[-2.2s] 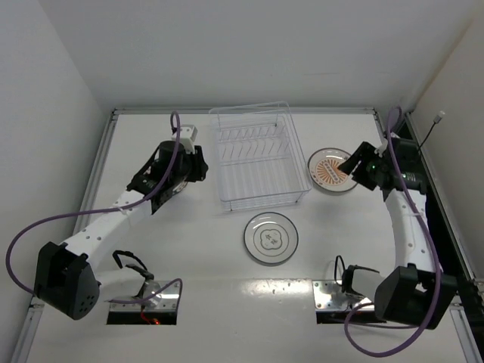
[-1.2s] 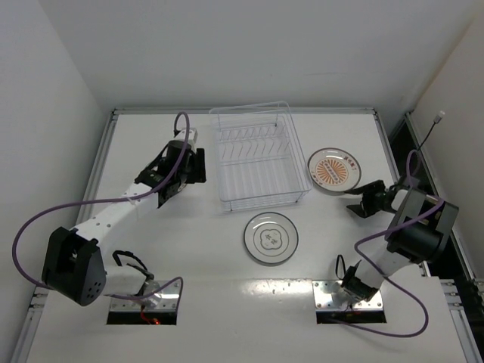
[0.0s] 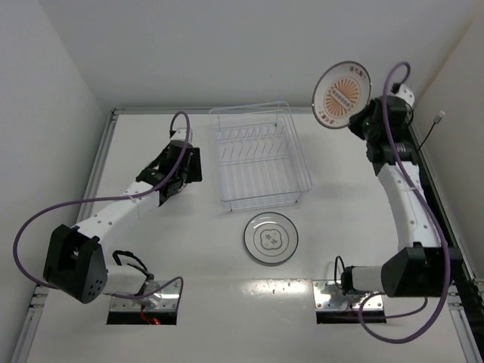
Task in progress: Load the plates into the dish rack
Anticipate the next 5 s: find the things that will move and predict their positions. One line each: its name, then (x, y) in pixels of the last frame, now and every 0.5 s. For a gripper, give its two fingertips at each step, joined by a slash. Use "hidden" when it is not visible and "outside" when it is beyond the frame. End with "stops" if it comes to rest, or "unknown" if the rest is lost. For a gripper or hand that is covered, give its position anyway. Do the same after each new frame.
plate with orange sunburst pattern: (342, 95) (300, 116) (286, 119) (282, 126) stops
white plate with thin dark rim: (271, 238) (271, 238) (271, 238) (271, 238) (271, 238) (271, 238) (270, 238) (273, 233) (297, 228) (332, 236) (342, 245)
robot's left gripper: (184, 170)/(197, 170) (181, 170)/(195, 170) (180, 170)/(194, 169) (173, 169)/(192, 168) (162, 172)/(185, 168) (163, 172)/(186, 168) (163, 172)/(186, 168) (162, 171)/(185, 167) (159, 171)/(182, 166) stops
robot's right gripper: (352, 117)/(352, 117) (316, 125)/(316, 125) (301, 121)/(301, 121) (290, 137)/(294, 137) (307, 165)/(322, 167) (308, 224)/(316, 233) (292, 226)/(298, 232) (293, 236)/(293, 236) (313, 209)/(313, 209) (322, 203)/(322, 203) (328, 222)/(335, 226)

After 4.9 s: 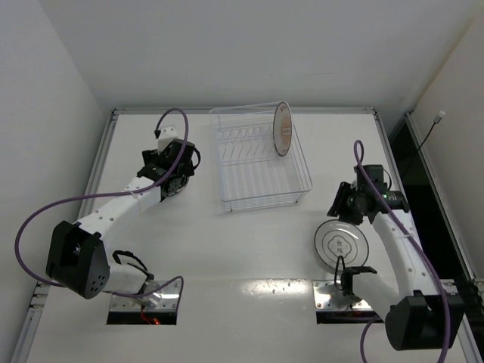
white plate with thin dark rim: (342, 245) (342, 245) (342, 245) (342, 245) (338, 231) (330, 203) (329, 202) (325, 197) (327, 184) (330, 152) (297, 110)
robot's right gripper: (329, 214)/(337, 217) (326, 236)/(326, 236) (334, 222)/(334, 222) (336, 234)/(336, 234) (332, 215)/(332, 215) (328, 183)/(328, 183) (355, 208)/(363, 217) (344, 215)/(346, 218) (349, 202)/(350, 202) (348, 159)/(348, 159) (312, 114)/(312, 114)

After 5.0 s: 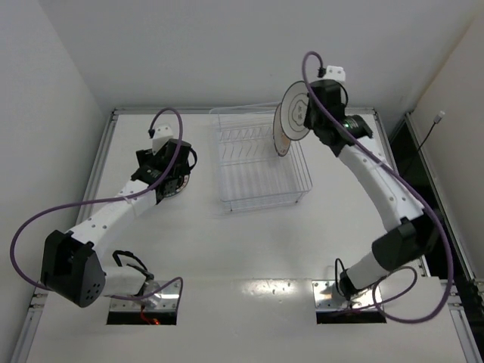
white plate with thin dark rim: (297, 110) hidden hidden (277, 133) stops
plate with green lettered rim: (166, 177) (166, 177) (166, 177) (166, 177) (166, 177) (166, 177) (174, 175) (171, 172) (170, 167) (180, 161) (198, 158)
robot's left gripper: (152, 170)/(176, 164) (153, 170)/(176, 165) (152, 170)/(175, 165) (145, 172)/(170, 164) (126, 201)/(146, 187) (143, 199)/(156, 188) (155, 187)/(156, 186) (152, 176)/(152, 176) (151, 171)/(151, 171) (163, 161)/(163, 161) (176, 156)/(176, 156)
robot's right gripper: (315, 115)/(315, 115) (287, 106)/(287, 106) (281, 124)/(281, 124) (275, 135)/(279, 134) (276, 123)/(286, 121) (277, 158)/(285, 155) (279, 155)/(288, 152) (280, 157)/(289, 154) (280, 158)/(288, 155) (277, 161)/(288, 157) (259, 174)/(270, 169)

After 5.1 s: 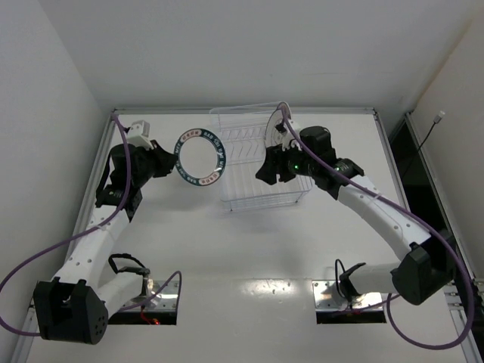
plate with green lettered rim: (200, 157) (211, 161) (221, 164) (225, 168) (225, 163) (242, 142) (258, 146) hidden hidden hidden hidden
robot's left gripper: (177, 156)/(177, 156) (187, 157)/(187, 157) (196, 159)/(196, 159) (201, 161)/(201, 161) (194, 159)/(200, 158) (180, 166)/(187, 164) (172, 168)/(181, 165) stops
robot's right gripper: (257, 175)/(267, 170) (257, 158)/(266, 154) (247, 165)/(254, 163) (241, 163)/(242, 163) (241, 158)/(241, 158) (258, 137)/(258, 137) (272, 141)/(272, 141) (268, 119)/(268, 119) (284, 116)/(284, 116) (283, 119)/(283, 119) (281, 114)/(281, 114)

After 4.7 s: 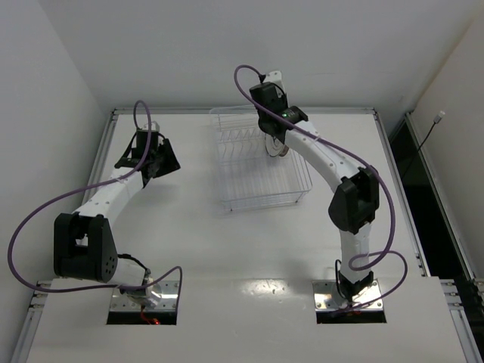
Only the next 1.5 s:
robot's right gripper: (283, 114)/(283, 114) (276, 119)/(276, 119) (268, 133)/(276, 131) (283, 128)/(314, 124)

